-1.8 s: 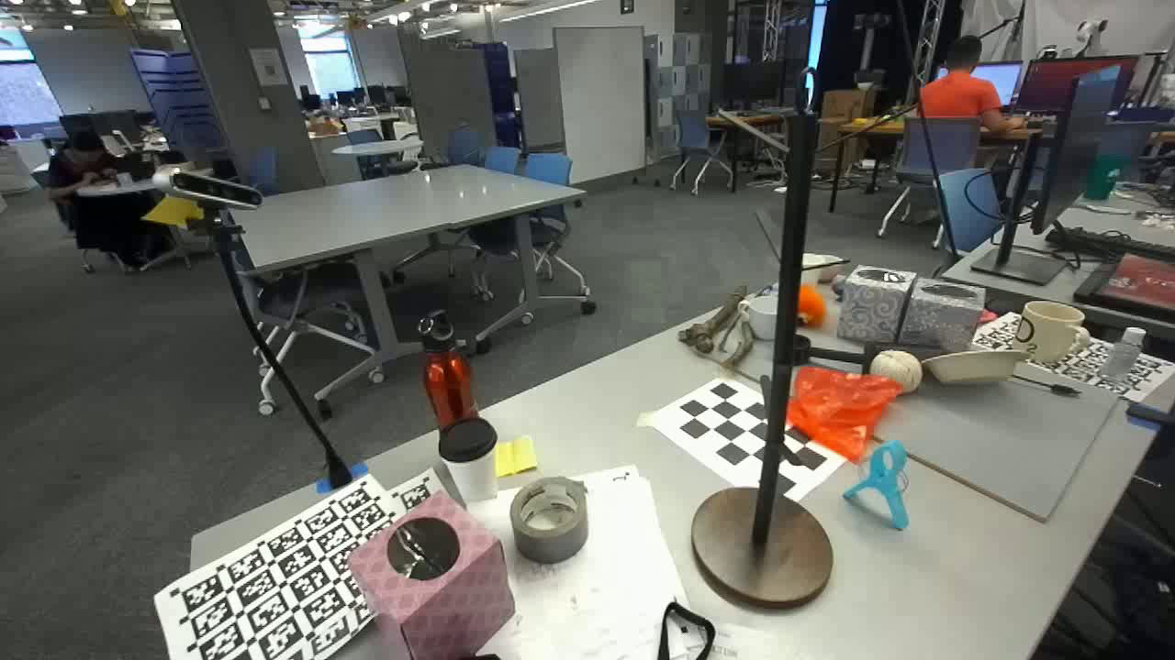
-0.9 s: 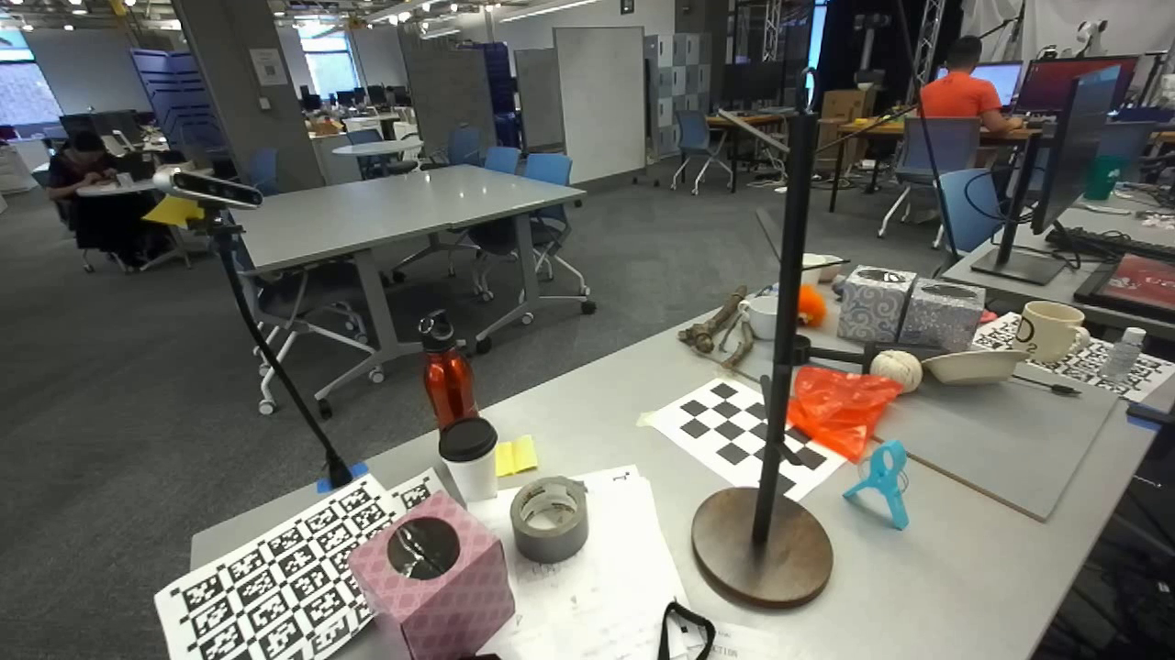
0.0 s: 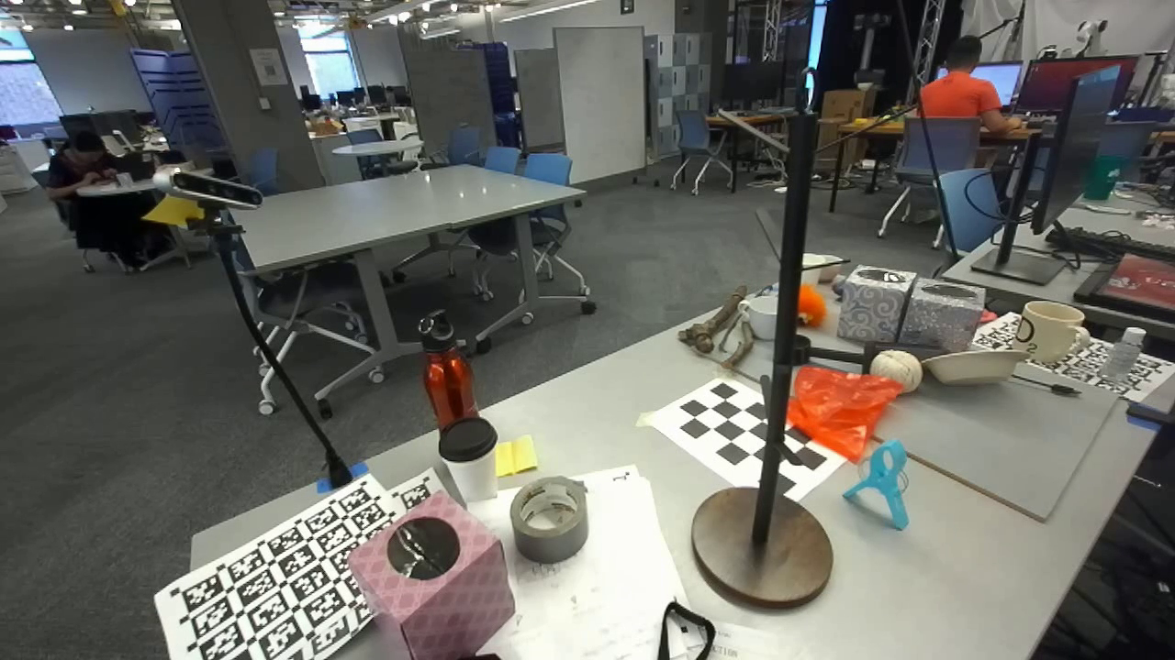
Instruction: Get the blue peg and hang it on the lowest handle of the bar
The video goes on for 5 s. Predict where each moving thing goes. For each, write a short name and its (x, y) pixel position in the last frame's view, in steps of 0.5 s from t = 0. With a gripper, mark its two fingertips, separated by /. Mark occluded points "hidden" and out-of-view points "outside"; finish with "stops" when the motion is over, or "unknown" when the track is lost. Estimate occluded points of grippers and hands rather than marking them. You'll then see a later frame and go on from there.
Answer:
gripper: outside outside outside outside outside outside outside outside outside outside outside/(1143, 357)

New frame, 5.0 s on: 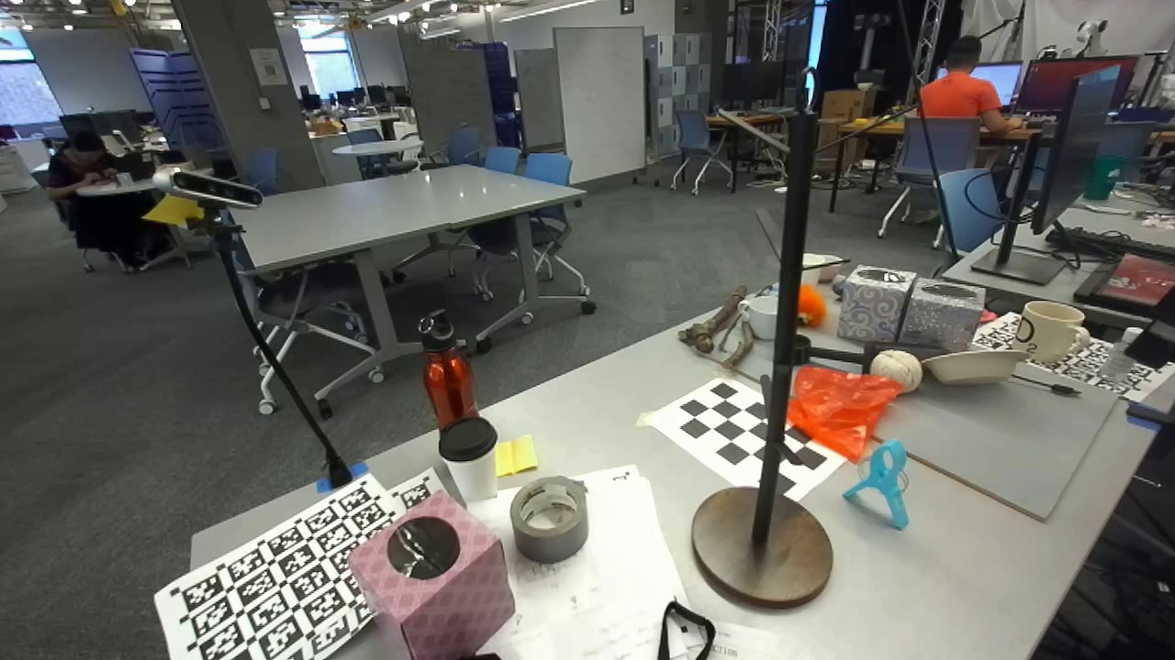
gripper: outside/(1143, 357) (1102, 355)/(1059, 388) (1090, 358)/(1047, 390) (1067, 398)/(1025, 432) (1027, 430)/(986, 464) (1018, 433)/(978, 467) (999, 448)/(960, 483) (958, 465)/(922, 500) (939, 470)/(903, 504) (922, 465)/(887, 497) (915, 467)/(879, 498)

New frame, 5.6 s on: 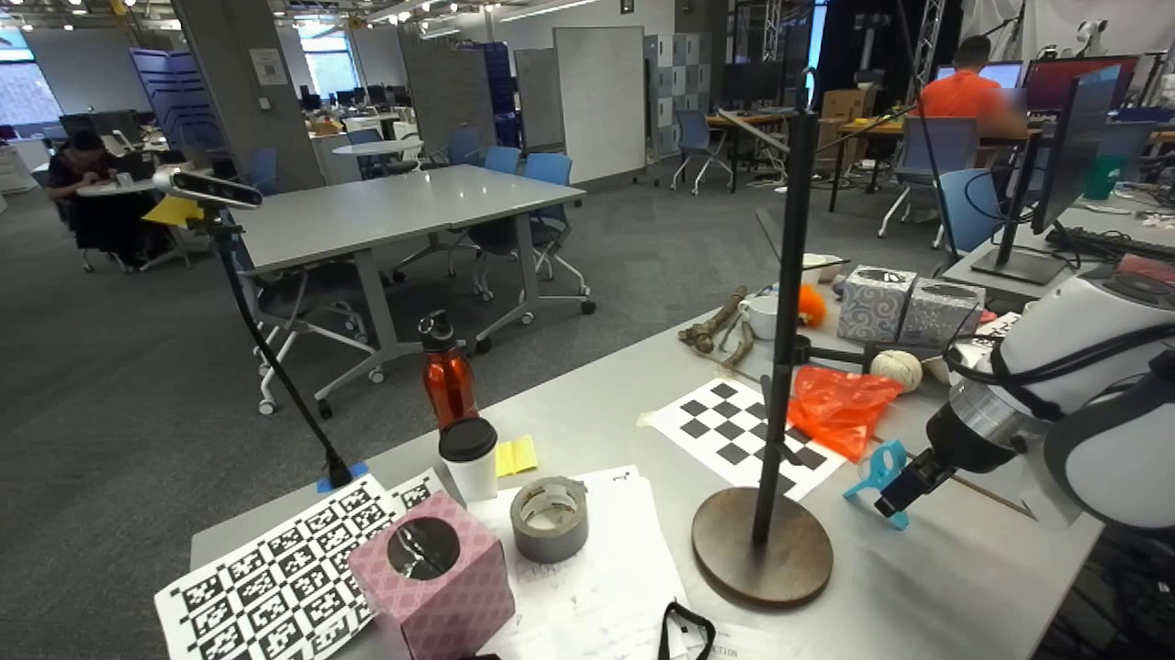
blue plastic peg: (883, 482) (883, 482) (883, 478) (885, 472) (892, 455) (908, 453) (910, 453) (910, 453) (901, 461) (893, 475) (878, 476)
gripper: (921, 480)/(885, 509) (910, 482)/(879, 506) (896, 490)/(885, 499) (895, 485)/(885, 493) (902, 468)/(893, 477) (919, 467)/(911, 477) (920, 461)/(914, 473) (922, 471)/(919, 484) (915, 481)/(914, 495) (908, 495)/(909, 510) (892, 494)/(893, 510)

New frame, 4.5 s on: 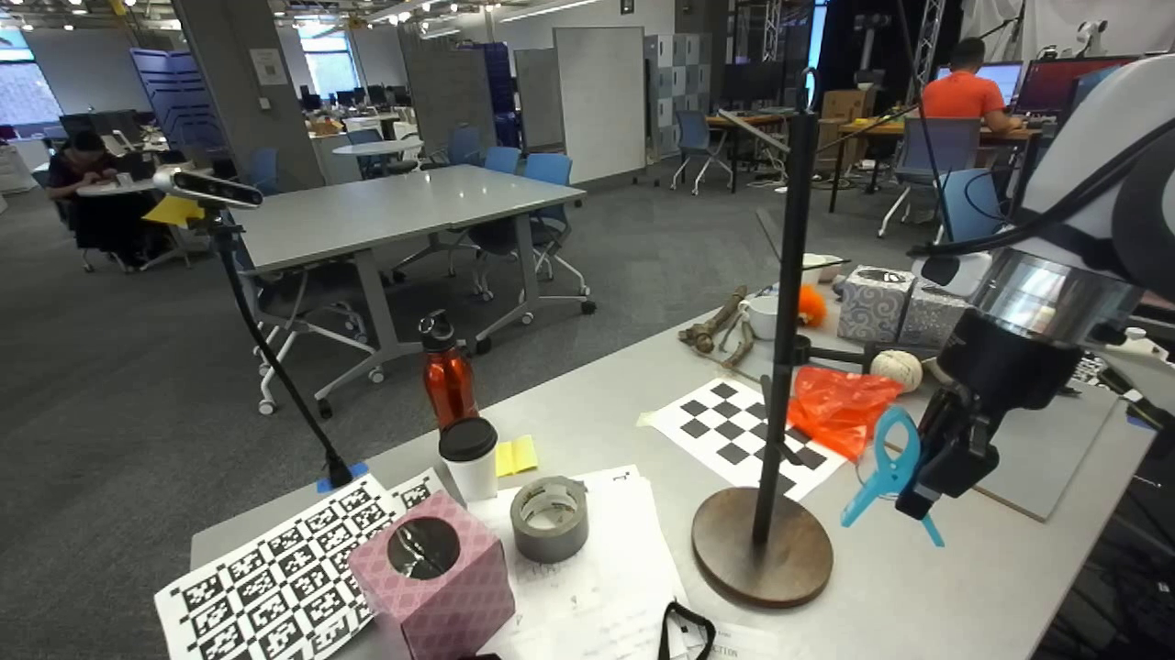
blue plastic peg: (894, 475) (878, 475) (879, 484) (863, 489) (849, 497) (834, 508) (815, 512) (800, 508) (797, 499) stops
gripper: (909, 494)/(910, 510) (892, 494)/(893, 510) (894, 502)/(895, 518) (879, 511)/(880, 528) (865, 515)/(866, 532) (852, 529)/(854, 546) (832, 532)/(833, 550) (817, 525)/(816, 541) (814, 515)/(813, 529) (809, 512)/(806, 527) (812, 495)/(805, 533)

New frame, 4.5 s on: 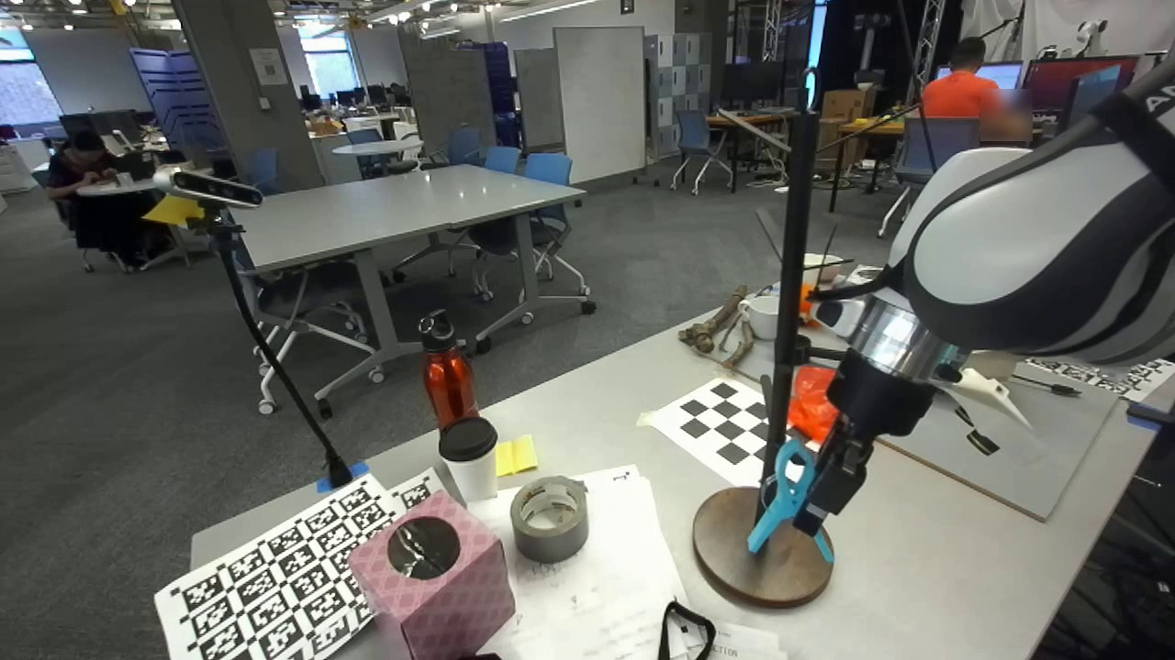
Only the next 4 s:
gripper: (809, 512)/(806, 528) (813, 494)/(805, 533) (816, 482)/(808, 524) (822, 447)/(814, 485) (840, 414)/(832, 450) (876, 384)/(871, 420) (902, 346)/(901, 383) (910, 334)/(915, 374) (920, 330)/(928, 371)

